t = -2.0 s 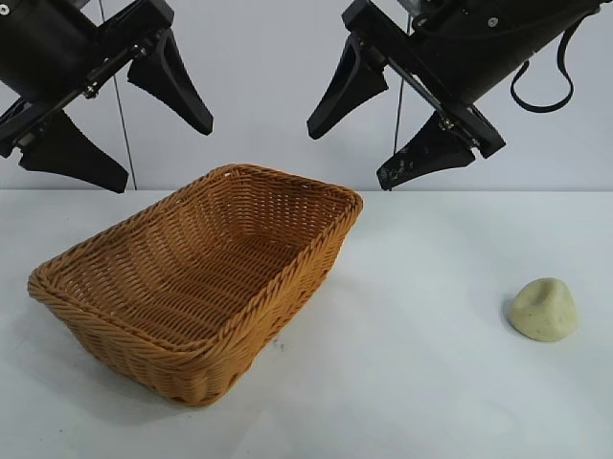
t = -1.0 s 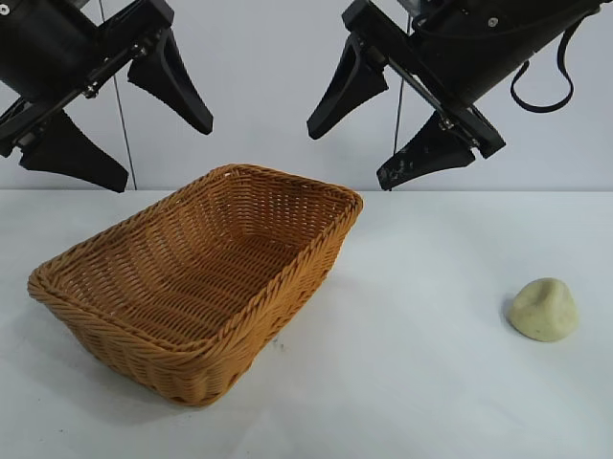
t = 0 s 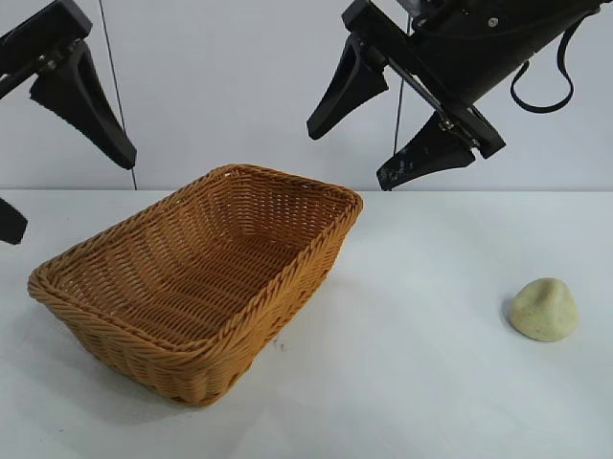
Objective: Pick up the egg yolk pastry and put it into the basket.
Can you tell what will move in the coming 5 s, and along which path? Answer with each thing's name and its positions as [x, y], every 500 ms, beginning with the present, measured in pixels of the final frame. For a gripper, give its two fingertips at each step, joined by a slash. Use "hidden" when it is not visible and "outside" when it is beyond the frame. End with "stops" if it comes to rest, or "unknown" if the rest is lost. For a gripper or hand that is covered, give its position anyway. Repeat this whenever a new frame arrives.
brown wicker basket: [196, 279] [196, 279] [196, 279] [196, 279] [196, 279] [196, 279] [208, 280] [237, 281] [269, 271] [276, 275] [275, 283]
robot's left gripper: [38, 230]/[114, 185] [29, 226]/[103, 166] outside/[78, 198] outside/[56, 203] [20, 330]/[97, 273] [67, 389]/[134, 333] [97, 366]/[113, 352] [103, 337]/[118, 326] [124, 297]/[139, 291] [141, 262]/[154, 260] [146, 279]/[159, 277]

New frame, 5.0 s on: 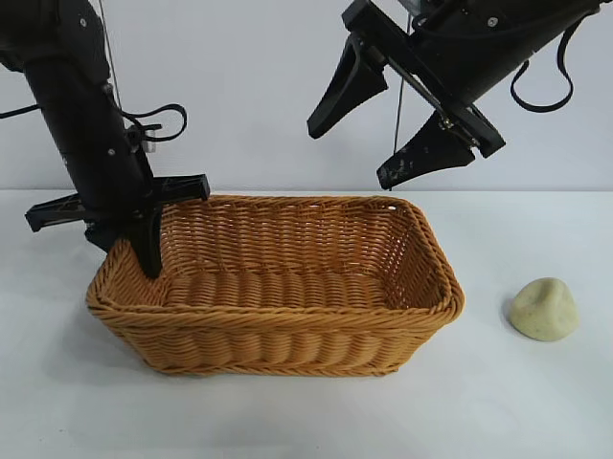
robot's left gripper: [146, 279]/[159, 277] [143, 286]/[162, 283] [118, 282]/[176, 273] [69, 203]/[131, 202] outside/[34, 200] outside outside outside stops
robot's right gripper: [327, 151]/[371, 182] [327, 151]/[371, 182] [327, 151]/[371, 182] [327, 151]/[371, 182] [327, 150]/[370, 182] [327, 151]/[370, 182] [327, 151]/[370, 183] [327, 151]/[370, 183] [327, 151]/[370, 183] [371, 152]/[418, 171] [477, 161]/[533, 162]

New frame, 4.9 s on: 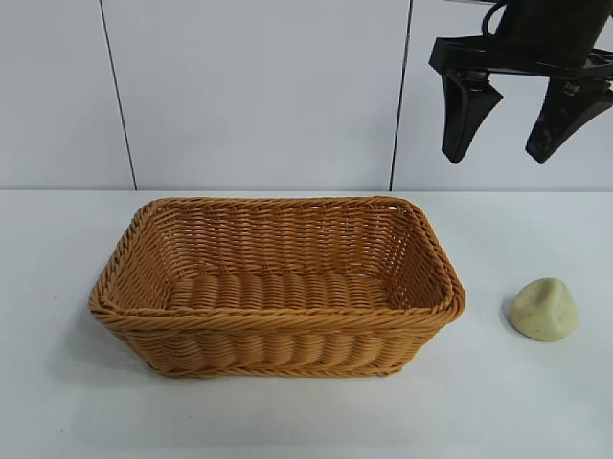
pale yellow egg yolk pastry: [543, 310] [543, 310] [543, 310] [545, 312] [547, 251] [544, 176] [448, 164] [280, 193] [276, 251] [272, 294] [272, 294]
robot's right gripper: [465, 161]/[520, 162] [540, 167]/[598, 172] [520, 273]/[575, 277] [517, 321]/[566, 324] [539, 316]/[553, 317] [540, 190]/[553, 191] [436, 176]/[448, 178] [271, 199]/[284, 199] [273, 280]/[284, 278] [243, 251]/[290, 246] [271, 153]/[320, 146]

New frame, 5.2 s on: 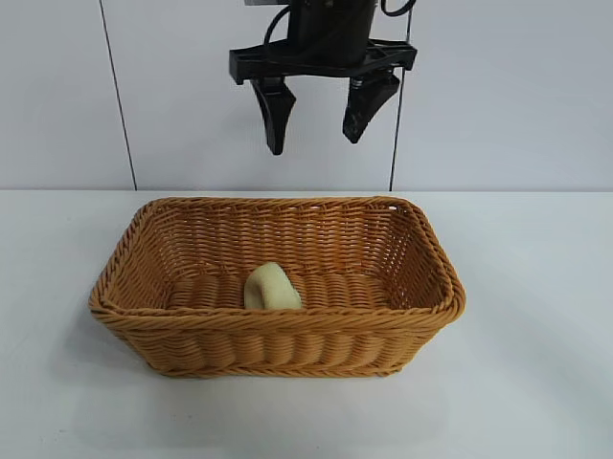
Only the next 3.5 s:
robot's right gripper: [290, 150]/[337, 144] [443, 128]/[489, 124] [520, 127]/[569, 125] [564, 193]/outside outside outside stops

